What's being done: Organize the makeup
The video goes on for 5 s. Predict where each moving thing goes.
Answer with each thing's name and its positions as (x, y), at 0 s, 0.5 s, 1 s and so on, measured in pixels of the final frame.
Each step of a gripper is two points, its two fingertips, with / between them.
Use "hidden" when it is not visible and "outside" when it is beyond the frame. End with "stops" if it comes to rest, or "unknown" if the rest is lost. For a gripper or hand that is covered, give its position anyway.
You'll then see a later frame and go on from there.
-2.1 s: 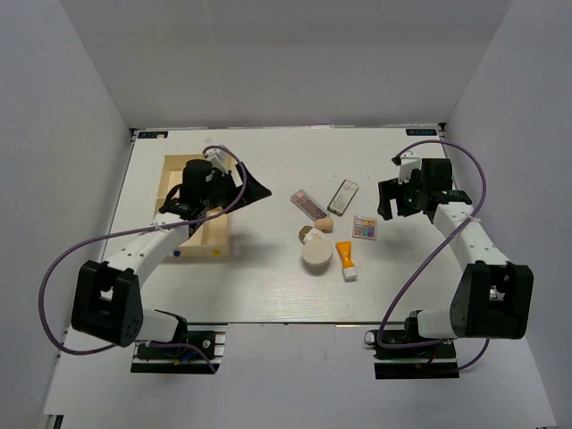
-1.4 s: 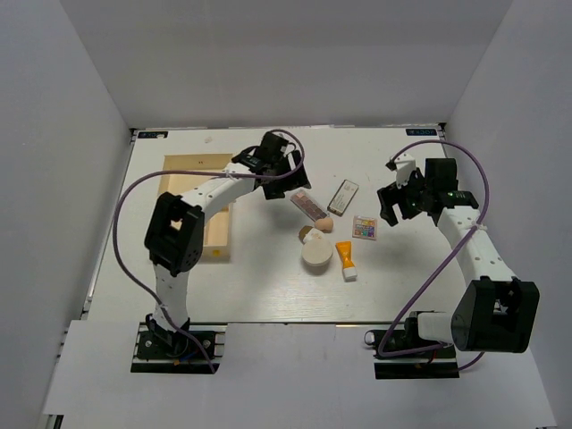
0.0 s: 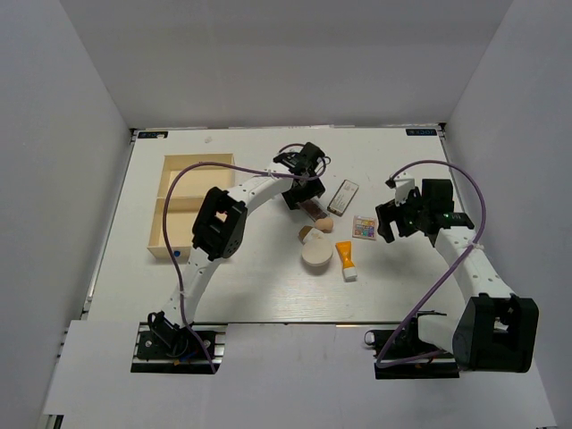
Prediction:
long brown eyeshadow palette: (309, 206) (309, 206) (309, 206) (309, 206) (309, 206) (310, 206) (310, 206) (310, 205) (313, 202) (308, 206) (294, 219)
robot's left gripper: (299, 208)/(317, 198) (296, 211)/(315, 203) (291, 213)/(312, 206) (299, 214)/(319, 203) (306, 216)/(323, 204) (308, 218)/(320, 210) (306, 217)/(321, 208) (305, 202)/(318, 193) (324, 184)/(334, 174) (320, 198)/(331, 188) (296, 210)/(310, 202)
robot's right gripper: (379, 231)/(402, 218) (376, 232)/(399, 221) (375, 231)/(398, 220) (375, 233)/(397, 221) (374, 233)/(397, 222) (374, 233)/(396, 222) (373, 233)/(395, 222) (373, 234)/(395, 224) stops

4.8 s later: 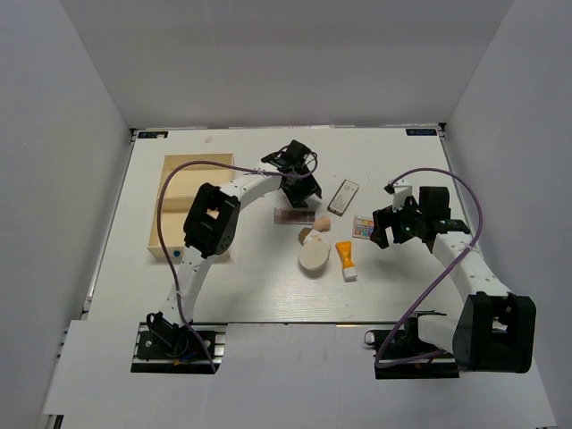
long brown eyeshadow palette: (295, 216) (293, 223) (292, 224) (292, 224) (292, 224) (292, 224) (292, 224) (291, 223) (269, 178) (221, 171) (204, 177)
robot's left gripper: (306, 205)/(319, 197) (289, 196)/(308, 186) (273, 205)/(293, 208) (284, 210)/(301, 220) (277, 209)/(294, 222) (279, 214)/(295, 228) (282, 219)/(297, 233) (281, 217)/(294, 227) (264, 174)/(281, 178) (208, 168)/(225, 164) (193, 179)/(209, 173)

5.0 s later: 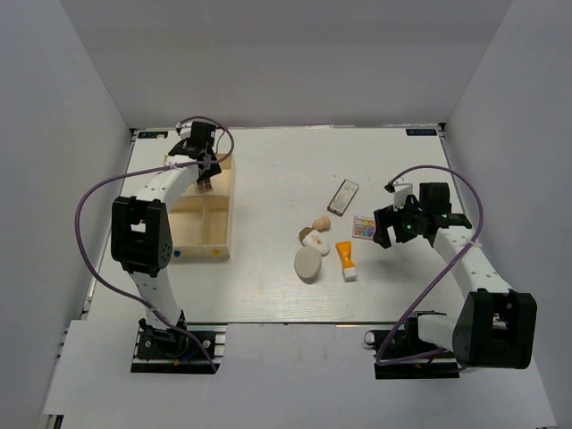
dark-edged rectangular case with white label: (343, 198) (343, 198) (343, 198) (343, 198) (341, 198) (342, 196) (333, 193) (270, 171) (221, 154) (204, 160) (208, 181)
robot's left gripper: (193, 179)/(209, 173) (189, 181)/(211, 172) (201, 180)/(221, 170) (194, 207)/(215, 196) (192, 217)/(213, 205) (192, 219)/(213, 208) (194, 210)/(216, 200) (196, 197)/(217, 191) (191, 198)/(212, 194) (190, 206)/(211, 202) (192, 207)/(213, 203)
robot's right gripper: (375, 238)/(397, 228) (376, 233)/(398, 222) (369, 199)/(385, 194) (338, 193)/(361, 195) (328, 195)/(352, 199) (333, 196)/(352, 198) (330, 197)/(345, 194) (269, 162)/(278, 151) (209, 163)/(218, 149) (195, 168)/(205, 154) (203, 179)/(217, 160)

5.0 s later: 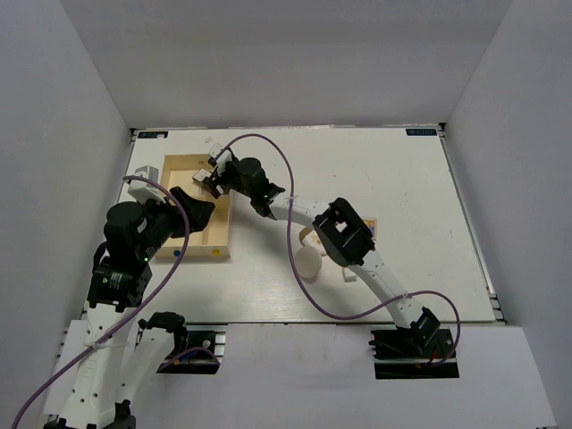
square multicolour eyeshadow palette: (365, 228) (365, 228) (365, 228) (365, 228) (365, 228) (365, 228) (364, 227) (360, 218) (309, 183) (240, 162) (209, 164)
robot's left gripper: (191, 207)/(213, 203) (206, 201)/(225, 196) (256, 213)/(272, 209) (275, 225)/(295, 221) (265, 228)/(287, 223) (260, 230)/(282, 225) (258, 231)/(281, 225) (255, 213)/(276, 209) (233, 190)/(255, 189) (219, 190)/(239, 189) (217, 201)/(239, 199)
robot's right gripper: (202, 180)/(216, 161) (243, 123)/(246, 121) (333, 186)/(354, 170) (362, 241)/(374, 220) (364, 232)/(372, 212) (363, 236)/(369, 215) (362, 238)/(367, 218) (361, 236)/(365, 218) (316, 197)/(318, 175) (228, 172)/(234, 152) (198, 178)/(208, 159)

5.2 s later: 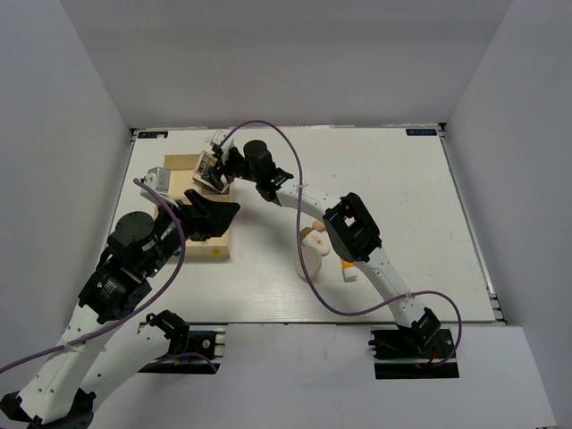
square multicolour eyeshadow palette: (207, 167) (218, 180) stops
robot's left gripper: (217, 205)/(238, 202) (227, 207)/(248, 204) (271, 225)/(283, 223) (287, 255)/(306, 250) (304, 254)/(322, 248) (315, 256)/(318, 255) (310, 259)/(310, 259) (301, 253)/(320, 247) (304, 256)/(324, 249) (310, 257)/(321, 254) (305, 262)/(323, 258)
robot's right gripper: (202, 176)/(213, 156) (211, 178)/(222, 160) (310, 143)/(320, 134) (363, 208)/(364, 207) (370, 220)/(370, 220) (372, 226)/(372, 226) (371, 228)/(371, 228) (371, 230)/(371, 230) stops

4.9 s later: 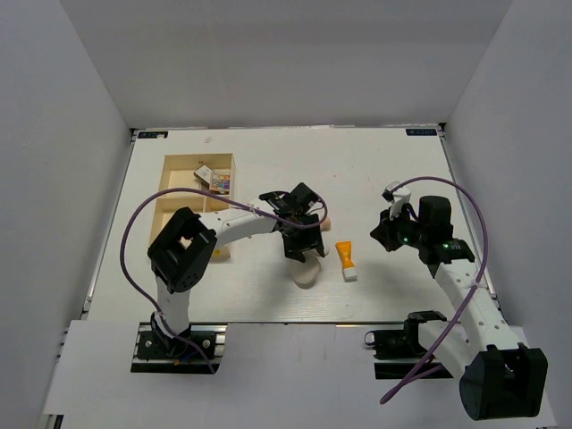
round cream powder puff: (306, 269) (305, 270) (303, 271) (272, 250) (224, 217) (183, 228) (180, 229) (186, 228) stops
robot's left gripper: (305, 261)/(324, 256) (306, 263)/(317, 261) (306, 261)/(311, 259) (299, 245)/(299, 245) (220, 210)/(220, 210) (170, 216)/(172, 215) (164, 220)/(186, 205) (190, 230)/(210, 216) (191, 229)/(211, 215) (191, 227)/(211, 213) (188, 226)/(209, 211)
robot's right gripper: (371, 232)/(371, 232) (372, 232)/(372, 232) (372, 234)/(372, 234) (367, 237)/(370, 235) (360, 243)/(365, 237) (356, 249)/(363, 240) (344, 264)/(350, 248) (320, 265)/(328, 247) (311, 259)/(316, 247) (313, 264)/(316, 256) (313, 263)/(313, 262)

